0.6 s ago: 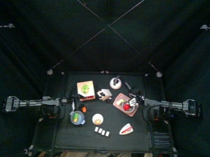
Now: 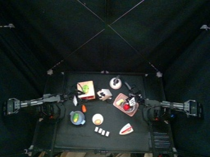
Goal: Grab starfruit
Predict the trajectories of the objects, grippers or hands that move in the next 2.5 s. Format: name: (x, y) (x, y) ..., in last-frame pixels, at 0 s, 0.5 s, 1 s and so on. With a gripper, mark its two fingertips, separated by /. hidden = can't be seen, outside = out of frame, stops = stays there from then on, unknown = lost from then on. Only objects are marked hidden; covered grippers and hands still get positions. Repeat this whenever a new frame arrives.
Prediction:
robot's left gripper: (85, 94)/(88, 100) (81, 88)/(85, 93) (80, 88)/(86, 93) (82, 87)/(88, 91) (84, 87)/(90, 90) (84, 87)/(90, 91)
robot's right gripper: (125, 100)/(128, 98) (121, 101)/(124, 98) (121, 103)/(123, 100) stops

